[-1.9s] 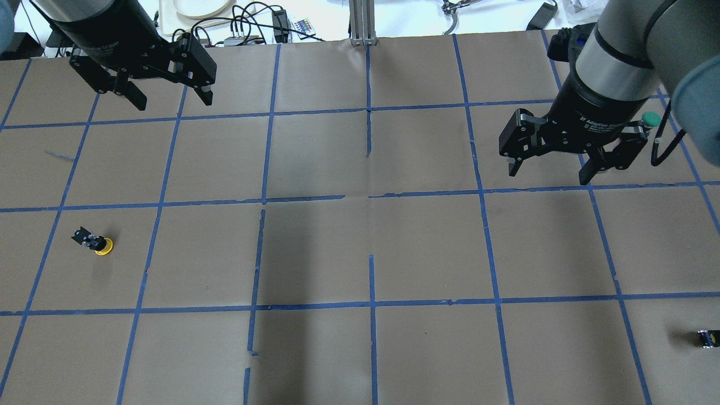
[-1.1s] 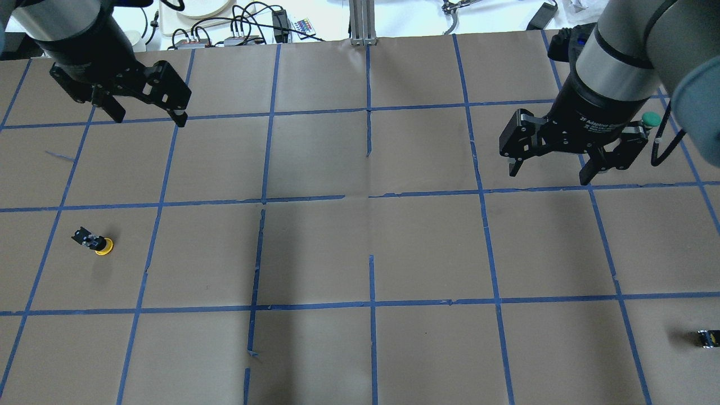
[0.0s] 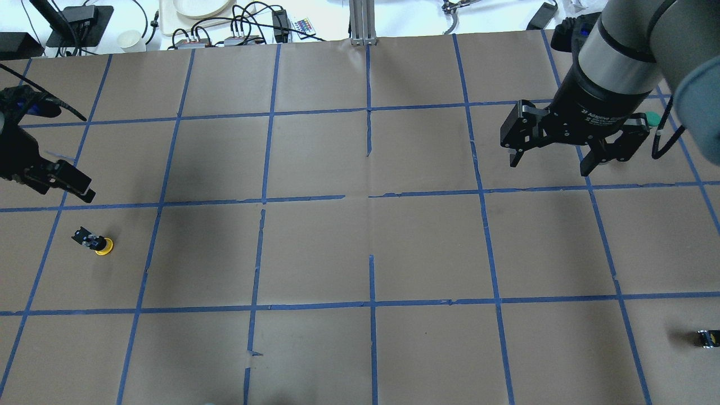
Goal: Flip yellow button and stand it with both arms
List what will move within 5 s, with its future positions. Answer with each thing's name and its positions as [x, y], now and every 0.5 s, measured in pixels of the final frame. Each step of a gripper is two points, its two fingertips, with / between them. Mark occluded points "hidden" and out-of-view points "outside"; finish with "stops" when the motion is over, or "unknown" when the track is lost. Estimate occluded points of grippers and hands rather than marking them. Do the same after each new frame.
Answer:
yellow push button: [93, 242] [93, 242] [93, 242] [93, 242] [93, 242] [93, 242] [93, 241] [95, 237] [128, 225] [214, 207] [300, 189]
robot's left gripper: [49, 190]/[91, 198] [52, 224]/[86, 237] [61, 230]/[91, 243] [71, 233]/[100, 247] [72, 232]/[101, 246] [75, 233]/[103, 247] [77, 233]/[101, 245] [82, 234]/[96, 241] [104, 226]/[118, 233] [201, 221]/[214, 221] [302, 199]/[312, 191]
robot's right gripper: [518, 163]/[584, 171] [518, 161]/[584, 169] [517, 160]/[583, 169] [517, 161]/[582, 170] [517, 161]/[582, 170] [517, 164]/[582, 172] [521, 157]/[587, 167] [530, 153]/[595, 166] [532, 153]/[596, 166] [522, 147]/[580, 170] [482, 137]/[521, 181]

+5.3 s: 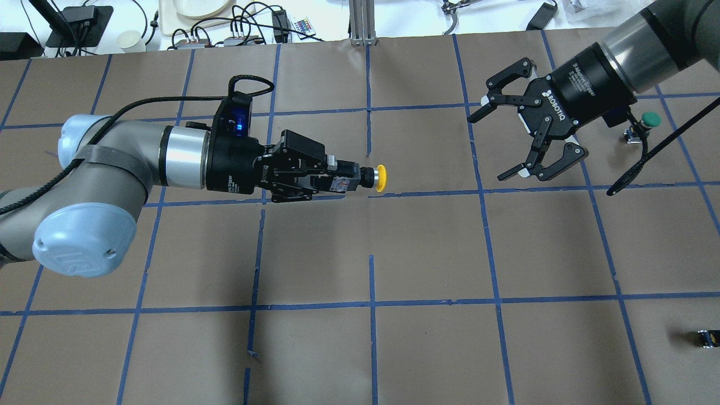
yellow push button: [357, 177] [393, 167] [398, 152] [403, 154] [405, 156] [406, 157] [407, 159] [409, 159] [439, 165] [521, 187] [603, 210]
robot's left gripper: [348, 185]/[355, 171] [386, 176]/[391, 156] [391, 162]/[394, 141] [396, 165]/[398, 144] [398, 166]/[400, 145] [399, 168]/[402, 147] [400, 169]/[403, 148] [394, 176]/[400, 138] [370, 180]/[382, 132] [296, 188]/[323, 156] [217, 177]/[263, 164]
robot's right gripper: [473, 124]/[500, 177] [447, 102]/[461, 159] [440, 117]/[453, 174] [428, 127]/[442, 186] [425, 133]/[440, 191] [423, 135]/[437, 191] [418, 151]/[426, 179] [418, 152]/[425, 178] [432, 152]/[440, 178] [508, 163]/[524, 189] [614, 201]/[640, 216]

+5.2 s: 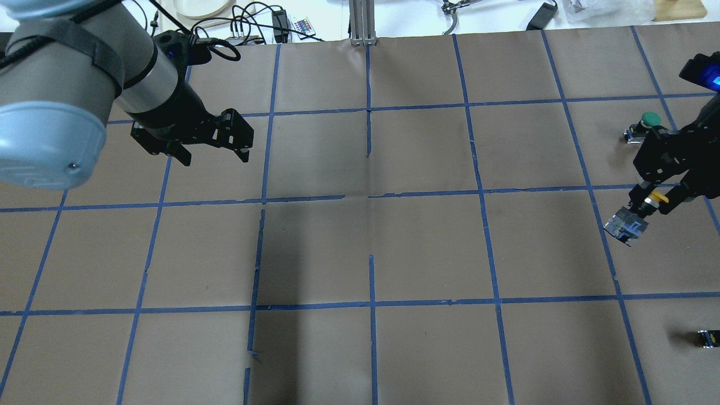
yellow push button: [634, 218] [668, 202] [682, 197] [679, 198] [677, 201] [676, 206] [675, 210] [675, 212] stops
robot's left gripper: [193, 161]/[245, 157] [166, 132]/[225, 134] [187, 124]/[243, 124] [186, 120]/[242, 119] [161, 141]/[217, 143] [155, 144]/[213, 145] [155, 142]/[212, 142] [154, 140]/[212, 140] [153, 137]/[211, 138] [144, 131]/[204, 132] [145, 127]/[205, 127]
robot's right gripper: [641, 200]/[667, 208] [674, 188]/[694, 182] [697, 191]/[710, 177] [701, 196]/[706, 179] [695, 201]/[695, 183] [702, 213]/[700, 195] [697, 211]/[695, 193] stops

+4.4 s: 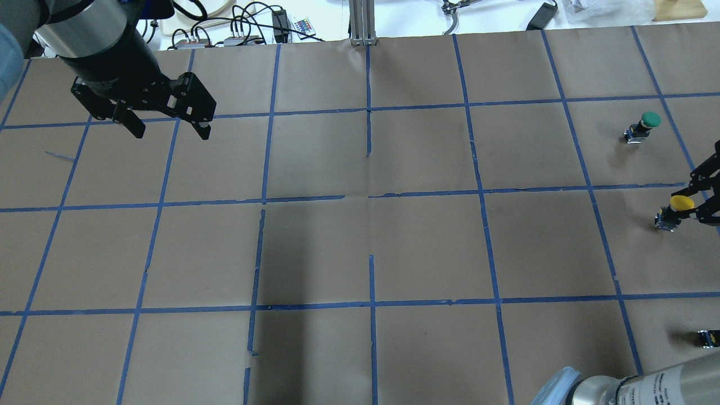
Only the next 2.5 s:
robot's right gripper: [696, 215]/[693, 197] [696, 215]/[693, 198] [698, 220]/[694, 190] outside [697, 174]/outside [584, 137]/[645, 145]

